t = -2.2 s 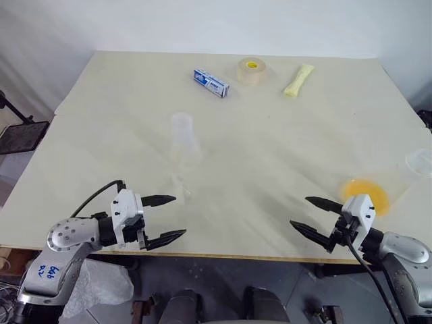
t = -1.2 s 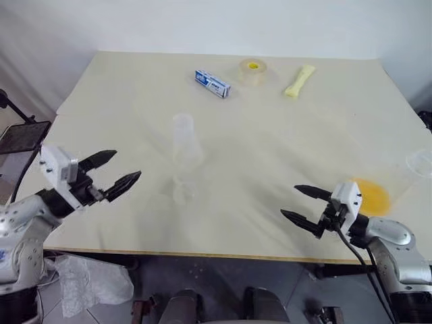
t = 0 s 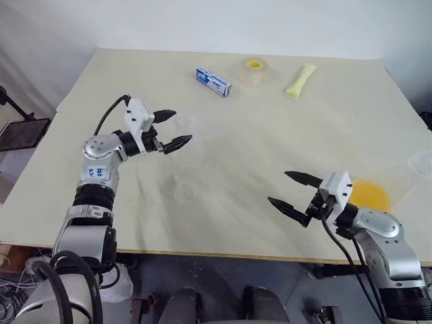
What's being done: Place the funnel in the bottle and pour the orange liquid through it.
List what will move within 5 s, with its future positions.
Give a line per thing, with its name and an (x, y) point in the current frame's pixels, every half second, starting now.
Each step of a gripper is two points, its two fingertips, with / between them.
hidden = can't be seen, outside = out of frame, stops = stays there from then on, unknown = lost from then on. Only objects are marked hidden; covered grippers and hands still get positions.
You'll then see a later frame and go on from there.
translucent conical bottle: (186, 142) (189, 135) (234, 142) (261, 156) (258, 162) (254, 162) stops
left gripper: (177, 112)/(192, 136) (187, 110)/(196, 126) (238, 119)/(242, 139) (271, 134)/(272, 154) (269, 139)/(273, 163) (227, 152)/(236, 178) (164, 174)/(178, 199) (133, 182)/(153, 209) (149, 179)/(170, 202) (164, 177)/(184, 196) (171, 178)/(181, 188)
right gripper: (284, 172)/(267, 197) (285, 169)/(268, 195) (298, 176)/(281, 201) (308, 180)/(289, 206) (309, 178)/(289, 203) (307, 177)/(288, 202) (302, 178)/(287, 205) (296, 177)/(284, 205) (296, 178)/(284, 205) (296, 180)/(285, 207) (298, 182)/(286, 209)

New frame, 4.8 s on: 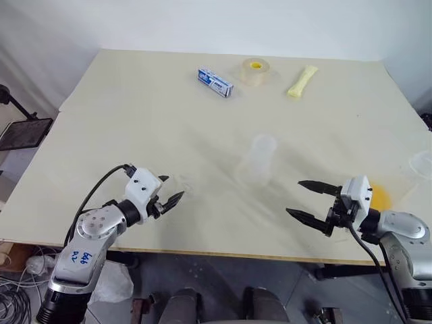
clear plastic funnel: (182, 189) (181, 186) (178, 130) (221, 101) (240, 114) (248, 126) (255, 135) (260, 139) (263, 139) stops
left gripper: (169, 176)/(184, 191) (173, 180)/(176, 182) (174, 119)/(176, 122) (213, 94)/(215, 97) (236, 107)/(237, 110) (243, 122)/(244, 125) (249, 129)/(251, 132) (253, 133)/(254, 136) (246, 124)/(249, 131) (218, 100)/(224, 117) (197, 122)/(201, 151)
right gripper: (298, 182)/(286, 209) (299, 182)/(286, 209) (299, 175)/(285, 201) (296, 164)/(279, 192) (296, 165)/(277, 192) (297, 169)/(277, 196) (298, 173)/(277, 199) (299, 176)/(277, 201) (305, 176)/(281, 200) (319, 175)/(291, 195) (357, 186)/(320, 197)

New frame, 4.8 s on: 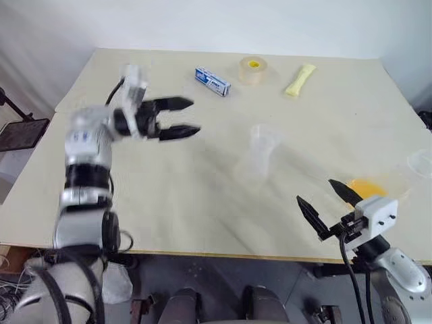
clear plastic carafe: (390, 183) (390, 183) (390, 183) (381, 170) (372, 156) (352, 136) (306, 111) (300, 97) (309, 88) (314, 86) (318, 84)
left gripper: (194, 102)/(200, 128) (201, 153)/(201, 185) (206, 154)/(207, 186) (205, 153)/(206, 186) (203, 152)/(206, 185) (201, 149)/(205, 182) (196, 141)/(202, 173) (196, 139)/(201, 170) (198, 139)/(203, 170) stops
right gripper: (329, 179)/(297, 196) (399, 198)/(355, 199) (431, 187)/(388, 186) (421, 162)/(378, 160) (409, 136)/(368, 134) (384, 104)/(344, 107) (308, 82)/(281, 108) (279, 75)/(264, 112) (280, 73)/(269, 110) (282, 77)/(272, 111) (282, 82)/(275, 113)

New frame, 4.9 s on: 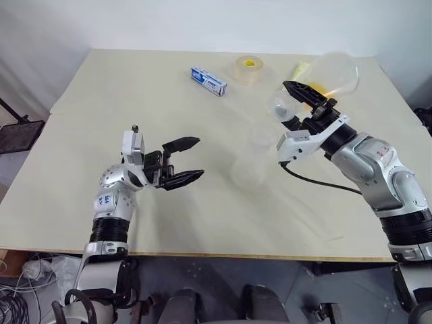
clear plastic carafe: (319, 84) (317, 85) (315, 85) (316, 83) (317, 80) (317, 78) (318, 75) (316, 74) (314, 73) (315, 71) (335, 95)
right gripper: (283, 82)/(275, 113) (279, 86)/(274, 115) (275, 90)/(273, 117) (274, 91)/(273, 118) (273, 90)/(273, 118) (272, 92)/(274, 118) (272, 92)/(275, 118) (269, 94)/(273, 119) (267, 97)/(272, 120) (268, 94)/(273, 118) (329, 69)/(306, 92)

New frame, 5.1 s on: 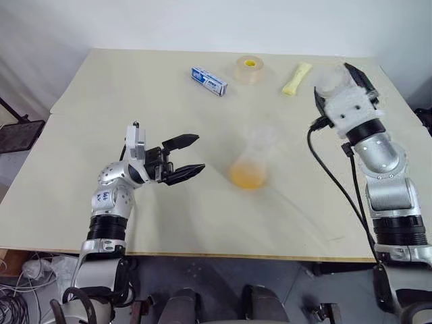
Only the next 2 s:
clear plastic carafe: (340, 101) (340, 143) stops
left gripper: (200, 136)/(205, 165) (195, 139)/(202, 160) (186, 150)/(193, 172) (178, 161)/(184, 184) (173, 169)/(179, 194)
right gripper: (344, 63)/(315, 86) (375, 115)/(338, 115) (349, 135)/(320, 147) (323, 155)/(302, 178) (314, 177)/(297, 206)

